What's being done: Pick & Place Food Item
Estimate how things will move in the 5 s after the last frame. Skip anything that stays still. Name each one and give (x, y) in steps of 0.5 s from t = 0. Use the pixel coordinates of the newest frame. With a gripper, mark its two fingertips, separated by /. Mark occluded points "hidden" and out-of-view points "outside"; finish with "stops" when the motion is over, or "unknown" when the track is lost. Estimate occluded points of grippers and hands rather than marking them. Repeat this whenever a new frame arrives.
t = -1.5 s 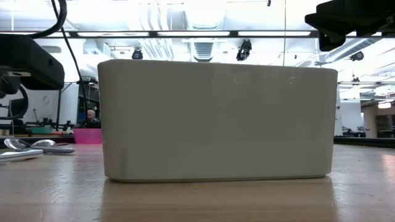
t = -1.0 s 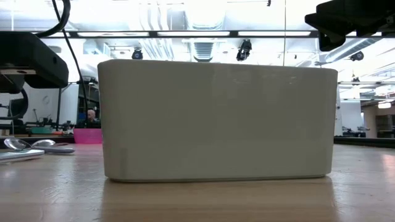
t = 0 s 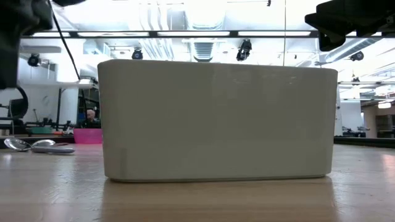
silver table knife: (34, 84) (92, 57) (150, 29) (188, 42) hidden hidden hidden hidden hidden hidden hidden
robot's left gripper: (5, 88)/(7, 87) (91, 17)/(92, 16) (161, 16)/(161, 15) (180, 54)/(180, 53) (182, 109)/(183, 108) (181, 114)/(183, 109) (183, 112)/(188, 100) (187, 86)/(194, 71) (129, 46)/(138, 33) (78, 77)/(85, 78) (46, 111)/(46, 113)

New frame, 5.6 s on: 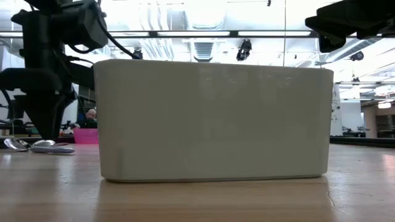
grey-handled spoon: (38, 147) (38, 147) (39, 147) (38, 147) (37, 147) (39, 144) (50, 117) (52, 63) (77, 21) (155, 26) (195, 64)
robot's left gripper: (56, 138)/(49, 140) (61, 145)/(49, 147) (55, 153)/(47, 155) (54, 154)/(55, 154) (48, 155)/(52, 154) (52, 151)/(55, 150) (70, 123)/(73, 121) (56, 67)/(60, 63) (113, 22)/(115, 16) (190, 16)/(191, 11) (222, 49)/(223, 45)

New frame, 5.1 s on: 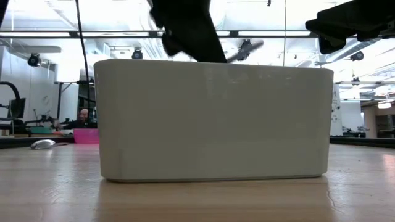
silver spoon: (49, 144) (49, 144) (49, 144) (49, 144) (49, 144) (49, 144) (49, 144) (49, 144) (49, 144) (54, 144) (60, 144)
robot's left gripper: (221, 65)/(222, 62) (218, 95)/(220, 92) (216, 97)/(221, 88) (172, 52)/(174, 34) (104, 58)/(118, 53) (55, 97)/(75, 96) (55, 102)/(74, 102) (53, 113)/(72, 117) (45, 141)/(65, 144) (53, 147)/(71, 149) (66, 148)/(67, 148)

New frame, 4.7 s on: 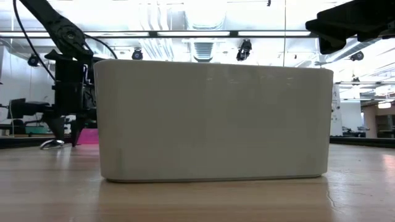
silver spoon: (57, 144) (61, 144) (58, 143) (75, 117) (111, 69) (144, 34) (184, 38) (199, 43) (197, 62) hidden hidden
robot's left gripper: (62, 147)/(72, 148) (66, 148)/(67, 148) (65, 148)/(66, 148) (77, 125)/(78, 125) (117, 75)/(117, 75) (145, 33)/(145, 32) (187, 35)/(187, 35) (200, 45)/(200, 44) (199, 58)/(199, 58) (195, 106)/(195, 106) (194, 108)/(197, 103)

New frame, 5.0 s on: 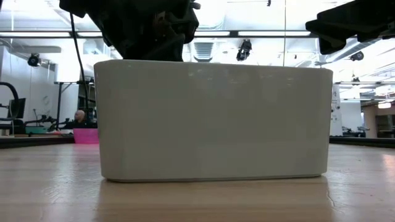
robot's left gripper: (194, 108)/(197, 103) (198, 94)/(203, 82) (159, 51)/(167, 44) (128, 56)/(138, 55) (127, 99)/(136, 99) (131, 119)/(139, 118) (130, 134)/(138, 134) (132, 144)/(140, 145) (134, 145)/(137, 145) (135, 145)/(135, 145) (131, 136)/(132, 136)

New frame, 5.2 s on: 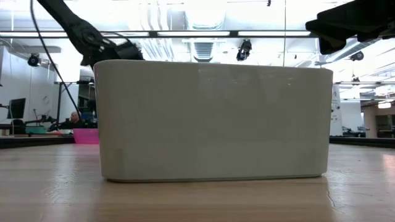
green-handled utensil: hidden hidden (130, 50) (126, 22) (142, 13) (176, 18) (207, 57) (213, 89) hidden hidden hidden
robot's left gripper: (130, 125)/(130, 125) (127, 94)/(128, 94) (144, 42)/(144, 41) (148, 8)/(148, 7) outside outside (231, 41)/(231, 40) (231, 98)/(232, 98) (228, 104)/(233, 100) (227, 105)/(234, 99) (227, 77)/(234, 65)

